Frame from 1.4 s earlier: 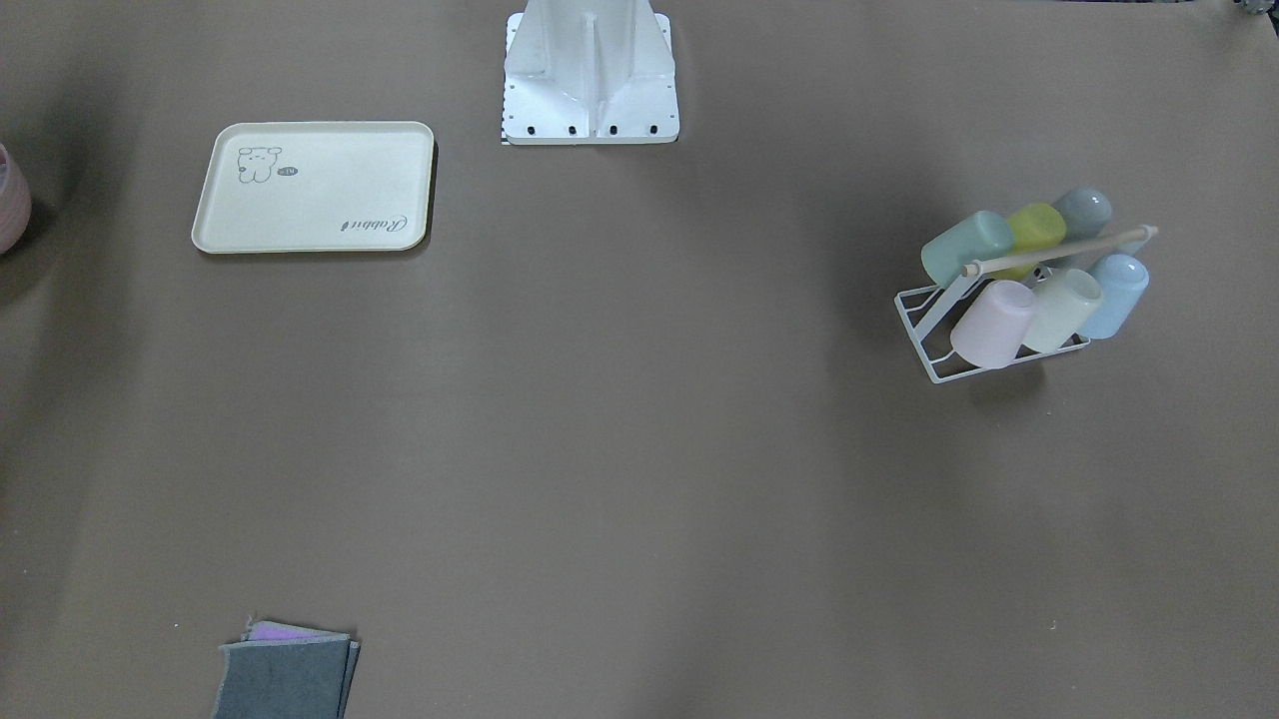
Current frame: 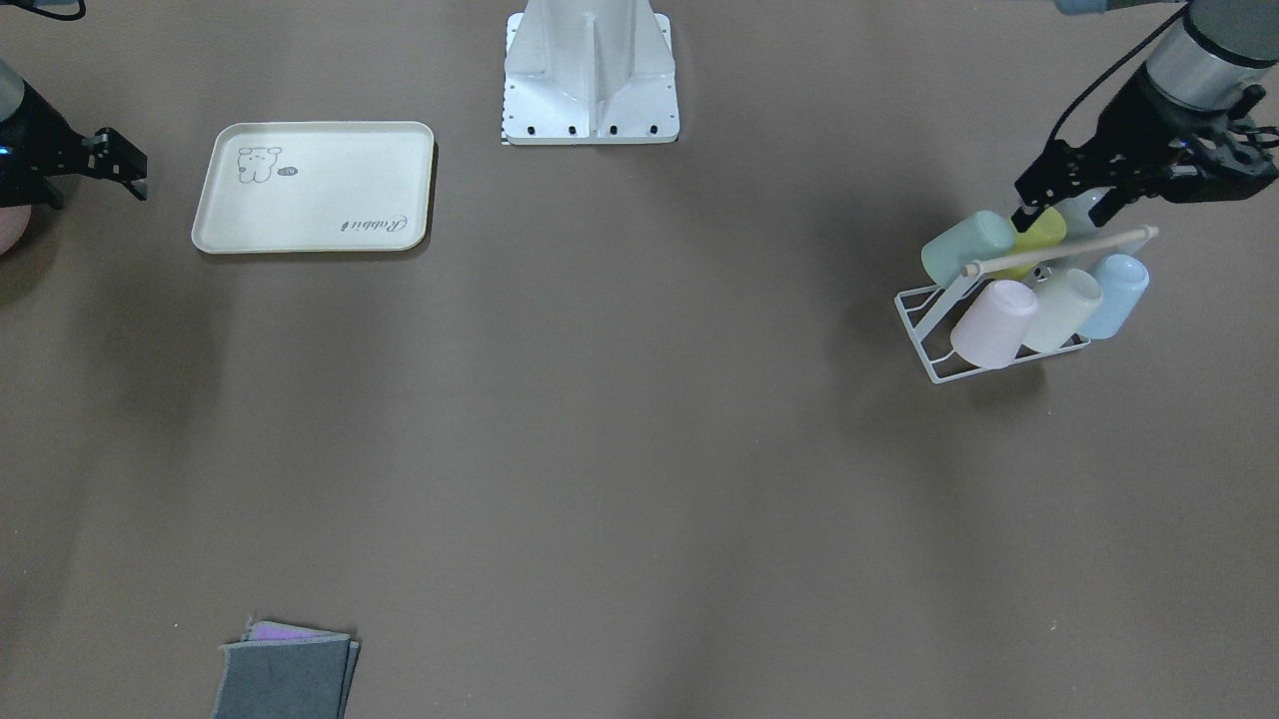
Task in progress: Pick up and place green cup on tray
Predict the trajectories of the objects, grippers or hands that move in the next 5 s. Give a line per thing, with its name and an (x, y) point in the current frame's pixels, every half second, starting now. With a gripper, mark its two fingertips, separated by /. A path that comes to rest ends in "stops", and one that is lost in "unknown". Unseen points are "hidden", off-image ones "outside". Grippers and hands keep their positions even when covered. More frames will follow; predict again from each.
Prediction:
robot's left gripper: (1088, 220)/(1018, 224) (1002, 193)/(934, 197) (950, 182)/(881, 186) (911, 176)/(842, 175) (871, 158)/(803, 152) (880, 149)/(815, 140) (891, 149)/(840, 135) (899, 148)/(872, 134) (889, 157)/(887, 142) (879, 175)/(899, 159) (873, 193)/(905, 174)
robot's right gripper: (145, 196)/(69, 205) (177, 190)/(104, 197) (195, 200)/(126, 205) (202, 205)/(138, 207) (219, 209)/(160, 209) (222, 210)/(174, 210) (214, 211)/(183, 211) (213, 212)/(184, 212) (211, 214)/(189, 214) stops

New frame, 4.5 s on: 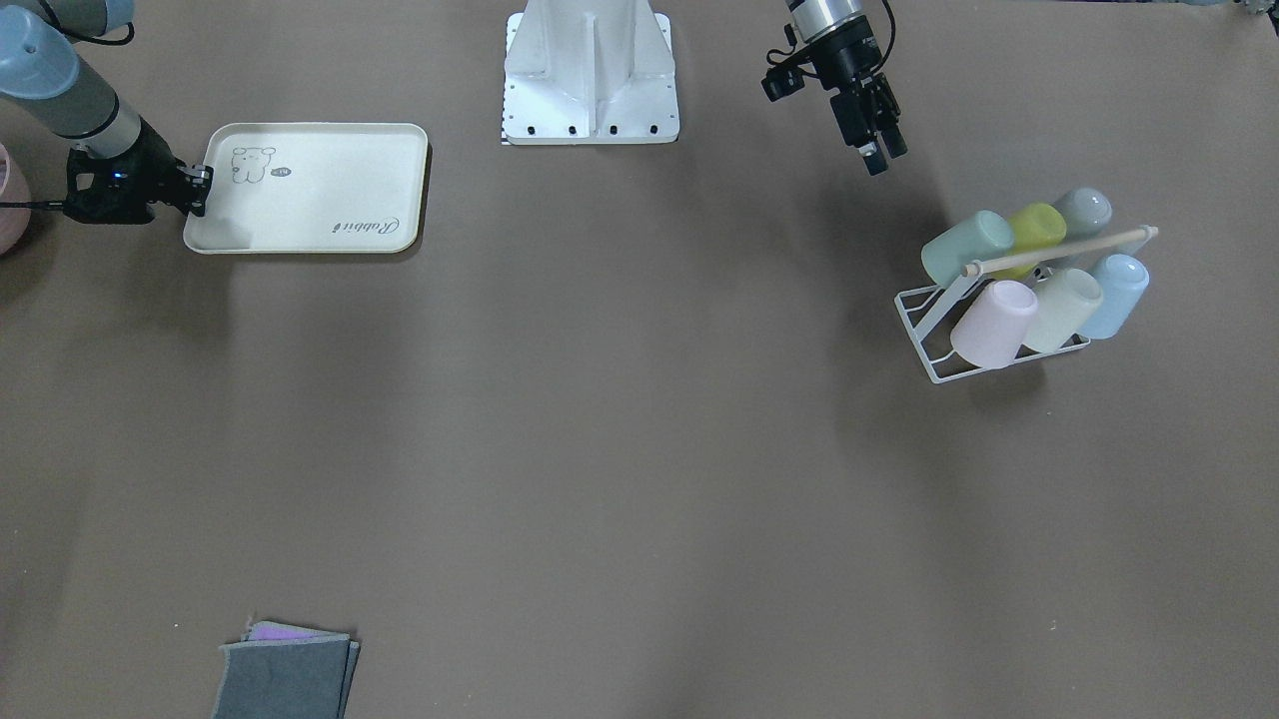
white rabbit tray: (306, 188) (311, 186) (318, 184) (321, 174) (323, 161) (325, 148) (368, 187) (419, 236) (470, 286) (548, 269) (607, 256)
robot's left gripper: (881, 172)/(899, 156) (872, 192)/(903, 173) (892, 205)/(927, 182) (908, 213)/(943, 190) (905, 232)/(938, 210) (927, 242)/(958, 220) (929, 248)/(961, 228) (927, 252)/(959, 233) (929, 258)/(961, 239) (939, 264)/(970, 245) (943, 276)/(973, 257)
robot's right gripper: (205, 214)/(196, 214) (203, 214)/(198, 214) (209, 210)/(204, 210) (218, 199)/(214, 199) (212, 186)/(209, 186) (210, 173)/(207, 174) (232, 200)/(229, 201) (283, 272)/(280, 273) (347, 311)/(343, 311) (429, 298)/(425, 299) (489, 290)/(485, 291)

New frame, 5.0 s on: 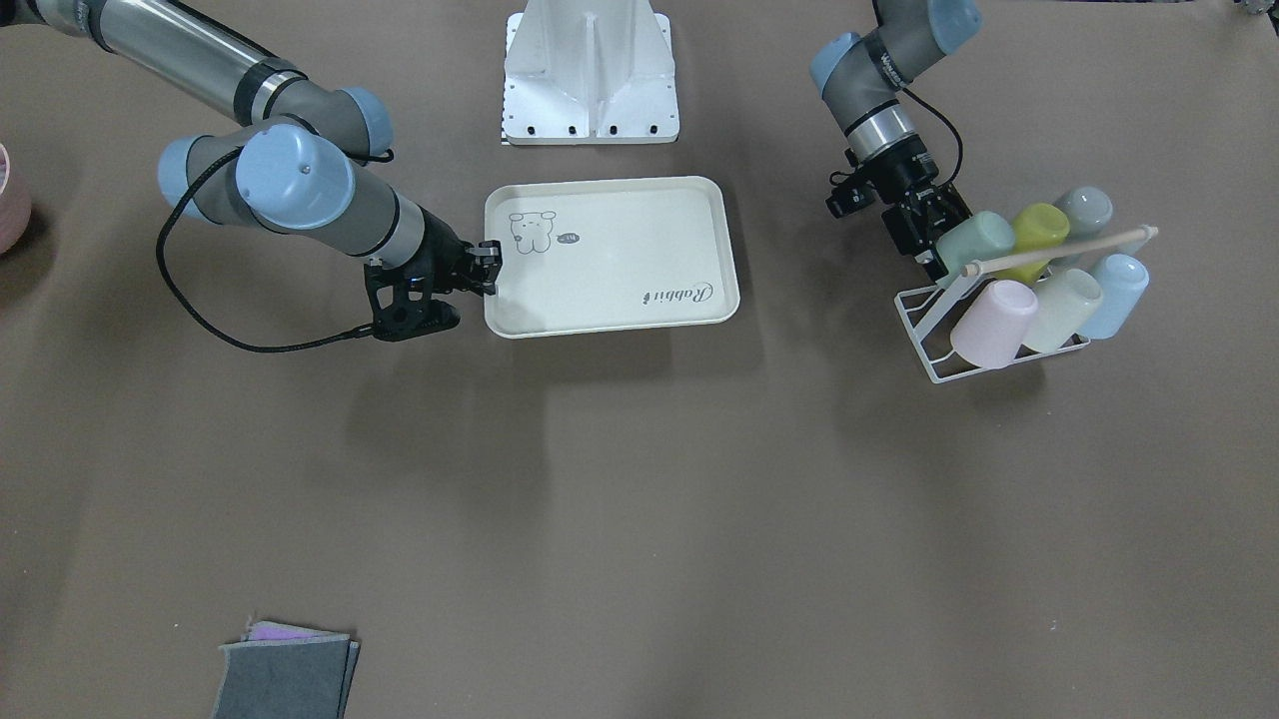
white rabbit tray: (610, 256) (643, 273) (647, 280) stops
green cup: (971, 248) (971, 248) (971, 242) (970, 236) (969, 230) (986, 226) (1003, 222) (1020, 217) (1037, 208) (1017, 210) (968, 218)
robot's left gripper: (943, 276)/(973, 257) (944, 277)/(972, 260) (939, 276)/(969, 258) (940, 268)/(971, 251) (942, 264)/(974, 247) (951, 258)/(982, 241) (971, 246)/(1002, 229) (980, 243)/(1009, 227) (999, 235)/(1029, 219) (995, 226)/(1023, 212) (919, 239)/(936, 236)
robot's right gripper: (491, 290)/(487, 291) (527, 305)/(523, 306) (533, 309)/(530, 310) (540, 311)/(506, 319) (501, 318)/(437, 332) (385, 305)/(316, 325) (279, 261)/(208, 281) (158, 257)/(83, 273) (60, 235)/outside (9, 216)/outside outside

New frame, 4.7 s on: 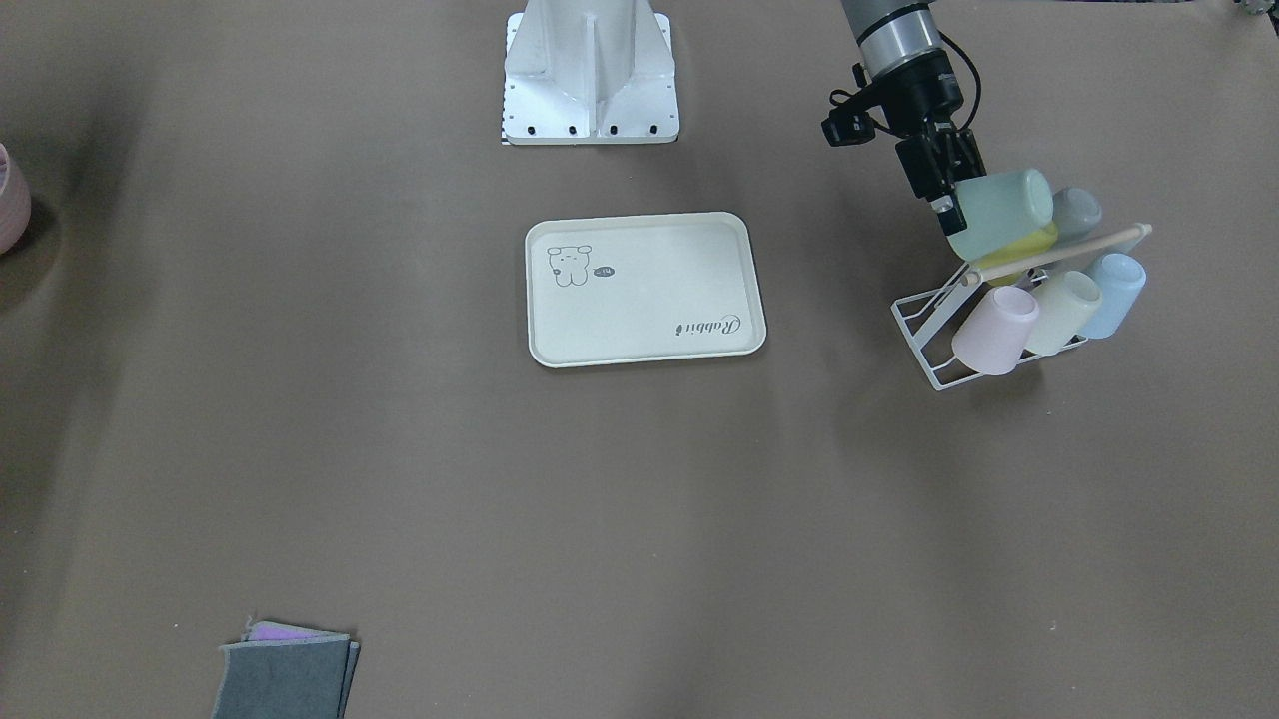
green cup: (999, 214) (940, 222) (881, 230) (822, 239) (769, 246) (716, 254) (671, 264) (652, 275) (642, 285) stops
robot's left gripper: (961, 232)/(985, 223) (888, 244)/(898, 247) (844, 238)/(839, 245) (807, 237)/(784, 242) (771, 249)/(735, 246) (720, 261)/(679, 248) (685, 274)/(643, 257) (657, 292)/(614, 272) (659, 301)/(614, 279) stops

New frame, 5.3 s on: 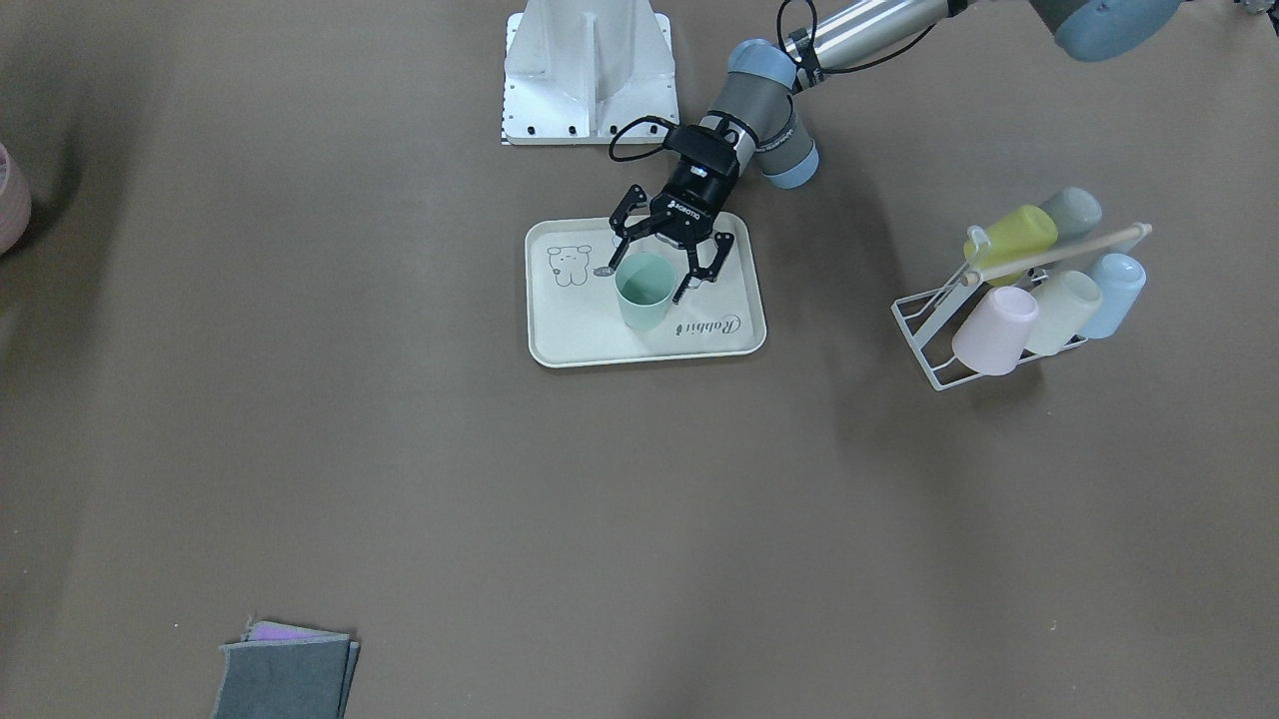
robot's left gripper: (669, 300)/(614, 271) (676, 295)/(613, 260) (695, 294)/(628, 254) (736, 332)/(659, 289) (835, 392)/(741, 347) (1084, 446)/(963, 400) outside outside outside outside outside

